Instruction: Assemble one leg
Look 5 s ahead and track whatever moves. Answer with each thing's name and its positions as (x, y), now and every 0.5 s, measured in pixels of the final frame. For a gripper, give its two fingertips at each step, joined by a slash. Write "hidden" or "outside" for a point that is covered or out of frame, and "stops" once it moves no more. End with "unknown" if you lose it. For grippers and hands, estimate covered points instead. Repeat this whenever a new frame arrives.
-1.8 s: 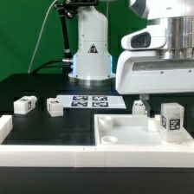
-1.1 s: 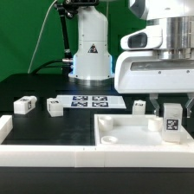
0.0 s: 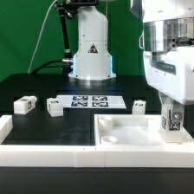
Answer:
gripper: (168, 115)/(175, 119) (166, 113)/(180, 120) (159, 114)/(192, 118) (154, 116)/(191, 116) (159, 116)/(185, 116) (162, 116)/(178, 117) (163, 115)/(176, 117) (169, 114)/(175, 118) (167, 113)/(178, 120) (159, 114)/(189, 119) (154, 117)/(191, 118)

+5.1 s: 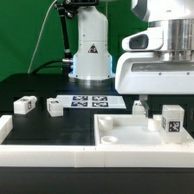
white table leg with tags: (173, 124) (172, 124) (170, 124) (171, 124) (172, 124) (173, 124) (173, 124) (173, 124) (165, 124) (156, 124) (146, 124)
white square tabletop: (141, 133) (141, 133) (141, 133) (141, 133) (141, 133) (141, 133) (141, 133) (141, 133) (135, 133) (128, 132) (120, 132)
gripper: (154, 117)/(191, 118) (162, 117)/(181, 118) (164, 116)/(179, 118) (167, 116)/(177, 119) (171, 116)/(176, 120) (163, 115)/(185, 121) (159, 116)/outside (156, 117)/(192, 117) (164, 117)/(181, 117) (157, 116)/(173, 118) (142, 114)/(155, 118)

